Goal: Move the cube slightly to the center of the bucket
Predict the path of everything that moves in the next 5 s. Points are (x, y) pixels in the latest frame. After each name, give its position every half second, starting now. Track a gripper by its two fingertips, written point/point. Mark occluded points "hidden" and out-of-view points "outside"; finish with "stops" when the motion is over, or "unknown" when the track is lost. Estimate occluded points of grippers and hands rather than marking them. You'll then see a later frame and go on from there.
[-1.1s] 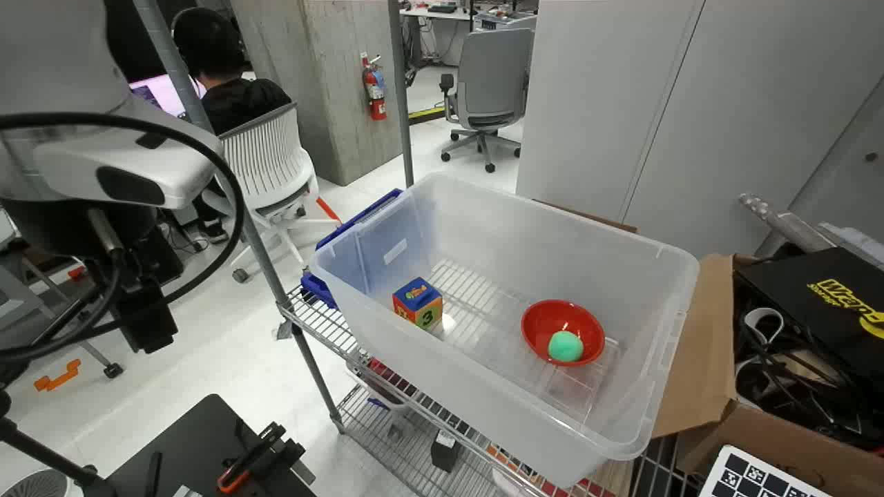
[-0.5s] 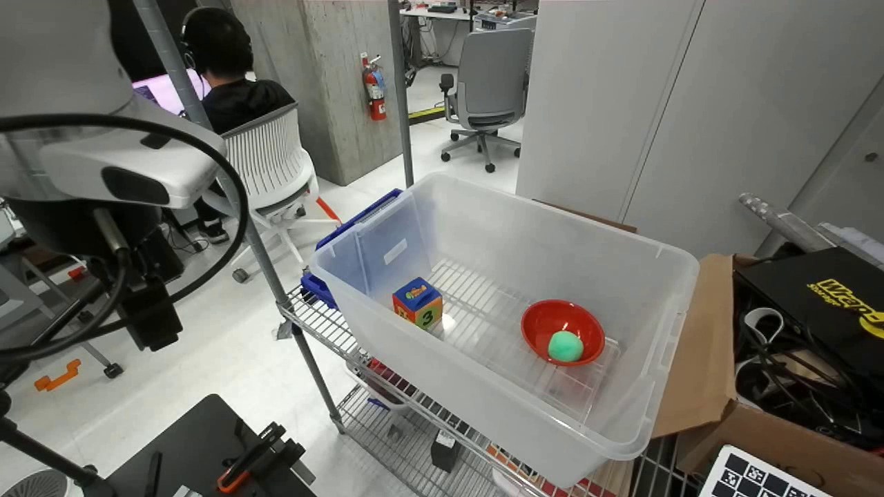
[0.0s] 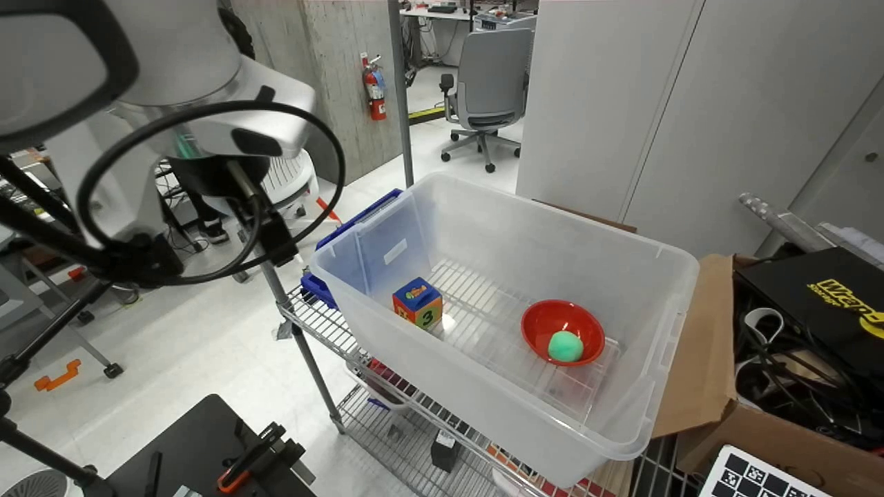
multicolored number cube: (417, 304) (417, 304) (417, 304) (417, 305) (417, 306) (428, 306) (446, 305) (463, 304) (473, 320) (482, 341) (475, 343)
gripper: (282, 261)/(248, 212) (378, 240)/(350, 200) (455, 285)/(428, 253) (450, 302)/(425, 273) (440, 306)/(422, 285) (438, 300)/(434, 294) (428, 299)/(427, 298) (468, 284)/(467, 284) (492, 324)/(491, 323) (501, 340)/(497, 333) (497, 363)/(482, 337)

